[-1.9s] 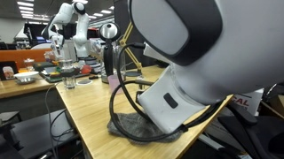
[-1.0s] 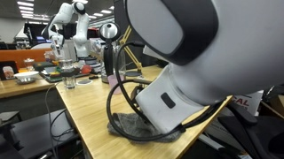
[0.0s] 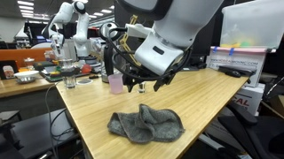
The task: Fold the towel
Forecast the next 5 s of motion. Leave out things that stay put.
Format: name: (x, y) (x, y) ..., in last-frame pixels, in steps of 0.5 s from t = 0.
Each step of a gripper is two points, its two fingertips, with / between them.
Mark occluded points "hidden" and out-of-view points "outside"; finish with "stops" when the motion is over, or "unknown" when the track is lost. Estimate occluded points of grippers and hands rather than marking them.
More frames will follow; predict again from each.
gripper: (130, 91)/(153, 90) (134, 101)/(158, 98) (130, 103)/(157, 100) (124, 88)/(150, 86) (125, 89)/(151, 86) (123, 94)/(150, 93) (122, 92)/(148, 93) (123, 96)/(148, 98) (125, 97)/(149, 102) stops

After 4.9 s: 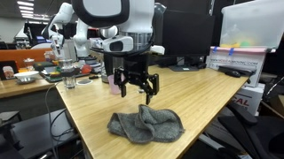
gripper: (125, 97)/(147, 103) (124, 97)/(147, 103) (124, 100)/(144, 108) (130, 98)/(148, 108) (134, 106)/(151, 118) (132, 106)/(148, 117) (132, 105)/(147, 114) (132, 103)/(147, 114) (132, 103)/(147, 114) (136, 108)/(143, 114) (139, 111)/(141, 113)

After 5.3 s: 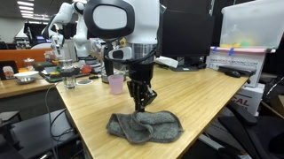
gripper: (138, 110)/(141, 113) (140, 105)/(140, 105) (144, 103)/(144, 103) (156, 105)/(156, 105) (166, 118)/(166, 118) (179, 132)/(181, 135) (176, 134)/(178, 137) (188, 112)/(204, 124) (164, 93)/(191, 112) (138, 90)/(161, 110) (136, 93)/(158, 114)

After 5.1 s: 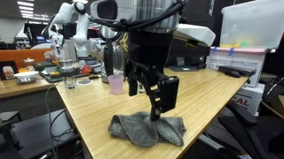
gray towel: (146, 129) (146, 129) (146, 129) (146, 130) (146, 130) (146, 130) (146, 130) (146, 129) (145, 123) (142, 121) (137, 123)
gripper: (133, 96)/(154, 118) (122, 105)/(139, 129) (128, 115)/(144, 138) (134, 123)/(150, 148) (138, 129)/(153, 157) (140, 134)/(149, 149) (140, 135)/(147, 147) (144, 138)/(145, 139) (141, 130)/(142, 131) (128, 108)/(129, 110) (117, 111)/(118, 112)

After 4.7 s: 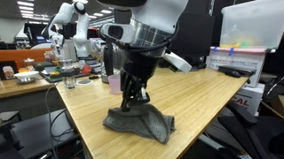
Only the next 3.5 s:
gray towel: (140, 122) (136, 124) (128, 125) (125, 127) (122, 130) stops
gripper: (124, 108)/(125, 111) (112, 110)/(112, 112) (98, 110)/(99, 111) (93, 114)/(93, 116) (95, 107)/(97, 123) (106, 92)/(117, 113) stops

